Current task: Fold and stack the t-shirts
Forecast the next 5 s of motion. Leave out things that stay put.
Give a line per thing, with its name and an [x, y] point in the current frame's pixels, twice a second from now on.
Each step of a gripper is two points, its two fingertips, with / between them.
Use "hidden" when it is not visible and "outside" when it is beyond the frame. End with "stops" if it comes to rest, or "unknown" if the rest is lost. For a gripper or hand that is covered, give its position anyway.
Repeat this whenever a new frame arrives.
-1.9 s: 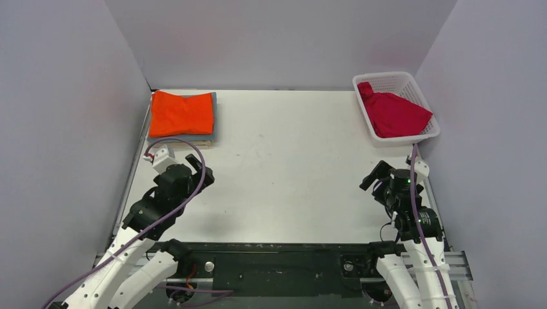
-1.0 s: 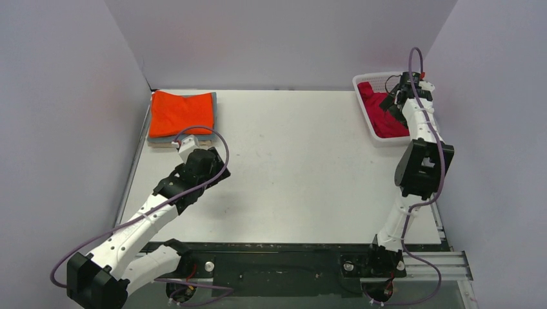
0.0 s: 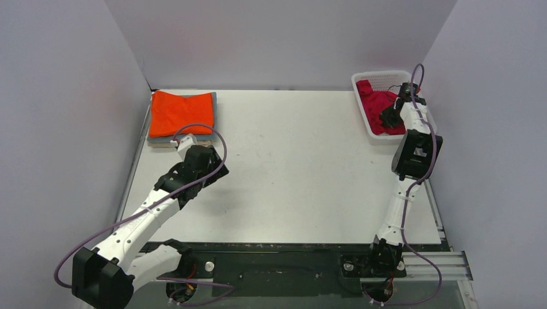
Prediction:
crimson t-shirt: [390, 111] [386, 100] [342, 65] [287, 160] [279, 178] [279, 178] [279, 178] [279, 178] [272, 149] [248, 143] [261, 170]
left gripper: [212, 147]/[193, 158] [206, 146]/[187, 157] [190, 153]/[172, 164] [183, 164]/[167, 176] [206, 169]/[190, 183] [225, 175]/[219, 195] [236, 182]/[234, 187] [227, 174]/[226, 178] [197, 132]/[197, 136] [134, 108]/[134, 112] [147, 104]/[146, 107]
right gripper: [383, 118]/[389, 125] [389, 84]/[392, 89] [338, 43]/[341, 48] [310, 146]/[325, 149] [323, 179]/[343, 182] [313, 182]/[333, 184] [309, 185]/[321, 186] [317, 177]/[323, 178] [342, 145]/[346, 147] [368, 136]/[370, 139] [357, 153]/[359, 157]

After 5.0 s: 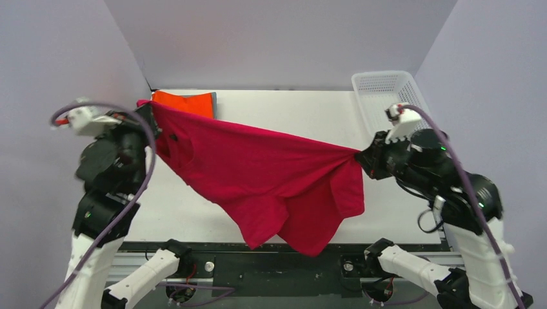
crimson t-shirt: [262, 172] [265, 186] [267, 191] [267, 191] [267, 191] [267, 191] [267, 190] [266, 190] [267, 188] [271, 176] [247, 156]
left gripper: [148, 103]/[147, 107] [201, 121]/[185, 126] [245, 181]/[222, 184] [251, 221]/[225, 223] [251, 230]/[231, 230] [247, 228]/[236, 228] [240, 224]/[235, 224] [236, 222]/[232, 222] [221, 202]/[218, 203] [185, 135]/[184, 137] [111, 100]/[110, 103]
right gripper: [356, 154]/[358, 158] [339, 157]/[352, 159] [334, 187]/[353, 189] [331, 195]/[350, 199] [330, 199]/[350, 203] [327, 204]/[347, 207] [320, 204]/[334, 205] [325, 203]/[331, 203] [338, 194]/[342, 194] [365, 156]/[368, 158] [413, 129]/[415, 133]

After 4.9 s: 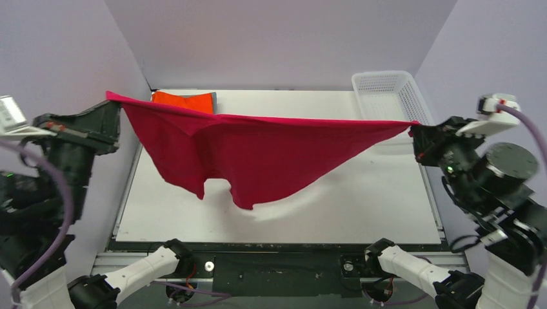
crimson t-shirt: [247, 151] [248, 187] [278, 188] [277, 197] [277, 197] [277, 197] [277, 197] [277, 193] stops
left gripper: [117, 101]/[115, 104] [72, 96]/[70, 99] [193, 79]/[187, 82] [247, 105]/[225, 105] [246, 127]/[223, 134] [254, 135]/[231, 144] [260, 134]/[237, 145] [266, 122]/[243, 133] [269, 105]/[246, 115] [257, 115]/[233, 122] [252, 134]/[226, 140]
right gripper: [411, 128]/[413, 131] [428, 139]/[430, 142] [392, 131]/[395, 136] [336, 124]/[353, 125] [329, 157]/[353, 164] [324, 171]/[350, 179] [321, 176]/[349, 184] [323, 176]/[349, 183] [325, 174]/[352, 181] [328, 162]/[354, 170] [326, 153]/[352, 162]

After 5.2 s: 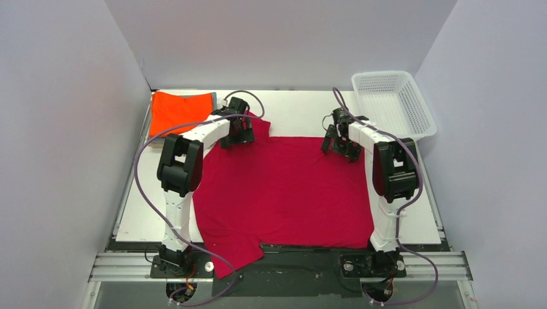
crimson t-shirt: [277, 192] [276, 178] [277, 167] [277, 167] [277, 167] [277, 167] [277, 167] [277, 167] [277, 169] [276, 177] [279, 174]
left gripper: [251, 140]/[225, 147] [250, 127]/[224, 135] [250, 120]/[226, 128] [250, 140]/[224, 145] [249, 218]/[222, 220] [246, 239]/[219, 241] [240, 242]/[222, 242] [233, 240]/[227, 240] [230, 243]/[226, 243] [228, 249]/[224, 249] [230, 216]/[226, 216]
right gripper: [325, 150]/[351, 160] [324, 135]/[349, 146] [324, 124]/[349, 135] [324, 136]/[349, 147] [329, 181]/[355, 191] [344, 194]/[366, 206] [352, 195]/[370, 209] [359, 201]/[369, 211] [364, 205]/[368, 210] [364, 211]/[368, 216] [364, 200]/[367, 205]

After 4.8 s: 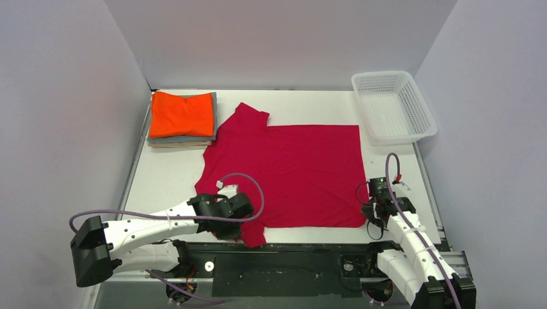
crimson t-shirt: [277, 177] [281, 171] [281, 167] [280, 164] [280, 161] [280, 160] [280, 160] [280, 160] [281, 164] [282, 183] [282, 197]
left gripper: [231, 236]/[227, 236] [229, 194]/[225, 194] [229, 183]/[225, 183] [229, 172]/[225, 172] [230, 163]/[226, 163] [235, 152]/[221, 153] [238, 153]/[216, 157] [237, 169]/[212, 177] [234, 182]/[207, 194] [230, 202]/[201, 218] [225, 213]/[196, 232]
right gripper: [364, 209]/[368, 214] [363, 190]/[367, 195] [364, 185]/[368, 189] [365, 179]/[369, 183] [365, 175]/[369, 179] [361, 167]/[374, 179] [354, 161]/[375, 179] [341, 159]/[364, 175] [333, 164]/[358, 180] [338, 187]/[363, 205] [343, 200]/[367, 217]

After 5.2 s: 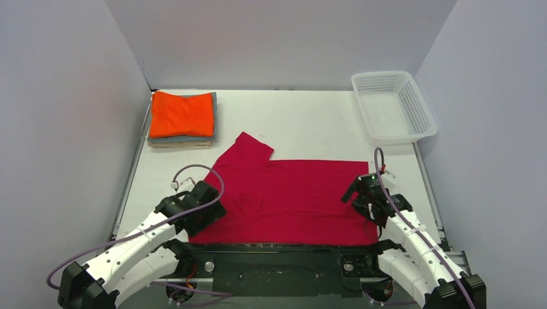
left gripper: [222, 213]/[193, 233] [244, 137]/[217, 150] [255, 126]/[236, 128] [251, 130]/[238, 132] [244, 136]/[240, 136] [240, 142]/[236, 142] [237, 140]/[233, 140] [236, 138]/[232, 138] [234, 138]/[230, 138] stops
right gripper: [344, 201]/[368, 218] [340, 161]/[370, 180] [342, 158]/[373, 176] [342, 158]/[373, 176] [341, 155]/[369, 173] [338, 150]/[360, 163] [338, 153]/[358, 165] [335, 153]/[352, 164] [340, 161]/[350, 168] [350, 165]/[355, 168] [358, 166]/[362, 168]

